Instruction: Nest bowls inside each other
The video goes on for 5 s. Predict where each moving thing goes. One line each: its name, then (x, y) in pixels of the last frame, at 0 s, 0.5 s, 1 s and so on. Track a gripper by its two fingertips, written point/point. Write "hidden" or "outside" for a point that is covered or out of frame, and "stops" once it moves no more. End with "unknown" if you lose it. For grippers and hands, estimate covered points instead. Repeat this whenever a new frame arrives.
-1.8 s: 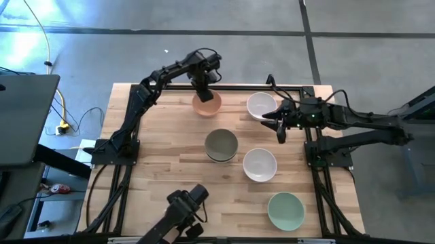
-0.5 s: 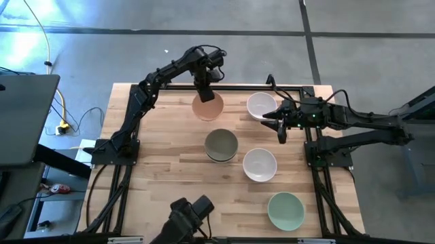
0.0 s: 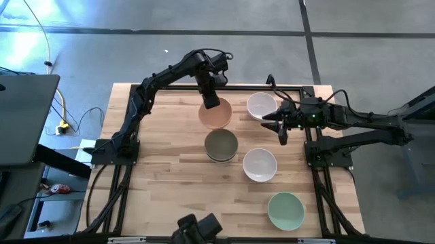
pink bowl: (215, 113) (221, 123) (223, 132) (223, 138) (221, 140) (218, 142) (218, 143) (219, 143) stops
robot's left gripper: (211, 101)/(211, 101) (215, 111)/(215, 111) (218, 120)/(218, 120) (219, 124)/(219, 124) (216, 125)/(216, 125) (214, 126)/(214, 126) (214, 128)/(214, 128) (215, 129)/(215, 129) stops
robot's right gripper: (261, 124)/(262, 118) (262, 126)/(263, 120) (273, 123)/(274, 117) (283, 119)/(284, 114) (283, 120)/(284, 114) (283, 120)/(284, 114) (283, 119)/(284, 114) (283, 119)/(284, 113) (283, 119)/(284, 113) (282, 120)/(283, 115) (278, 125)/(280, 119)

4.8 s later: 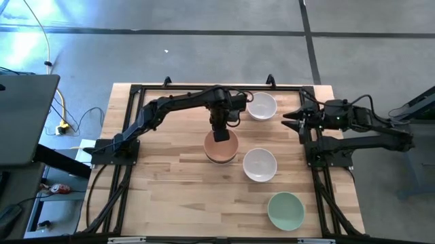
robot's left gripper: (218, 130)/(218, 130) (217, 130)/(217, 130) (217, 129)/(218, 134) (220, 120)/(221, 127) (218, 85)/(221, 92) (189, 71)/(193, 79) (188, 74)/(191, 81) (184, 69)/(187, 75) stops
robot's right gripper: (280, 122)/(282, 117) (278, 124)/(279, 119) (278, 125)/(279, 119) (278, 123)/(280, 118) (286, 108)/(291, 107) (277, 105)/(282, 105) (279, 95)/(285, 94) (274, 100)/(279, 100) stops

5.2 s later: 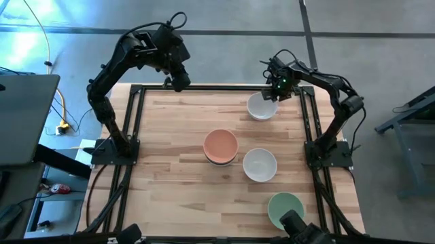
white bowl: (262, 106) (262, 106) (261, 109) (259, 109) (253, 103) (246, 106) (240, 116) (234, 124) (229, 130) (225, 136) (223, 137)
robot's left gripper: (183, 68)/(187, 74) (183, 68)/(187, 74) (184, 68)/(187, 74) (184, 67)/(188, 74) (184, 67)/(188, 74) (186, 69)/(189, 76) (180, 64)/(184, 71) (171, 56)/(176, 62) (163, 51)/(169, 57) (164, 52)/(169, 58) (151, 46)/(157, 52)
robot's right gripper: (272, 102)/(278, 101) (271, 110)/(276, 109) (272, 109)/(272, 109) (271, 107)/(271, 107) (266, 98)/(266, 98) (254, 96)/(254, 96) (248, 107)/(248, 107) (241, 118)/(241, 118) (237, 122)/(237, 122) (229, 121)/(229, 121) (230, 125)/(230, 125)

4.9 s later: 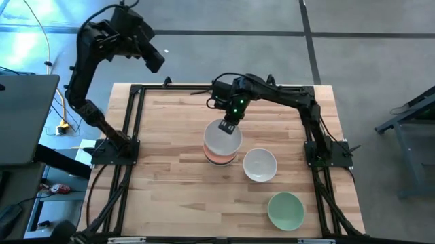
white bowl: (223, 137) (222, 138) (223, 141) (223, 145) (222, 148) stops
robot's left gripper: (152, 46)/(158, 52) (152, 47)/(158, 53) (154, 48)/(159, 54) (154, 48)/(159, 54) (155, 49)/(160, 54) (155, 49)/(160, 55) (156, 50)/(161, 55) (156, 50)/(161, 55) (158, 51)/(163, 56) (161, 53)/(166, 58) (161, 53)/(166, 58)
robot's right gripper: (230, 125)/(230, 125) (231, 126)/(231, 126) (230, 128)/(230, 128) (229, 135)/(229, 135) (227, 137)/(229, 134) (223, 138)/(227, 132) (232, 131)/(236, 124) (258, 145)/(263, 138) (264, 156)/(267, 152) (255, 148)/(257, 145) (247, 107)/(247, 102)

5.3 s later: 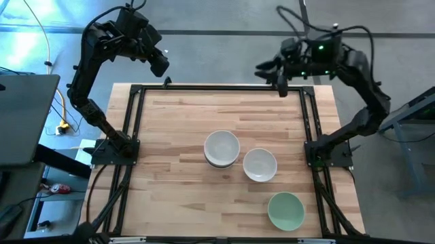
robot's right gripper: (254, 74)/(255, 69) (271, 96)/(273, 91) (273, 119)/(275, 115) (277, 134)/(279, 130) (274, 147)/(276, 143) (273, 154)/(275, 150) (271, 155)/(273, 151) (268, 153)/(271, 150) stops

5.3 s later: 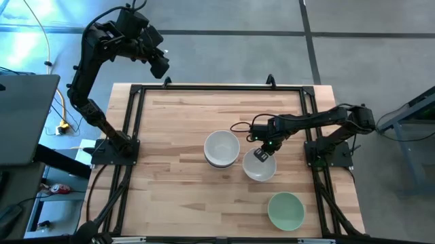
white bowl: (260, 165) (259, 164) (261, 160) (264, 144) (251, 136) (231, 135) (225, 139) (223, 141) (221, 145) stops
robot's right gripper: (267, 153)/(268, 152) (269, 154)/(269, 154) (272, 149)/(272, 149) (278, 134)/(278, 134) (265, 129)/(265, 129) (243, 123)/(243, 123) (238, 128)/(238, 128) (235, 131)/(235, 131) (233, 134)/(233, 134) stops

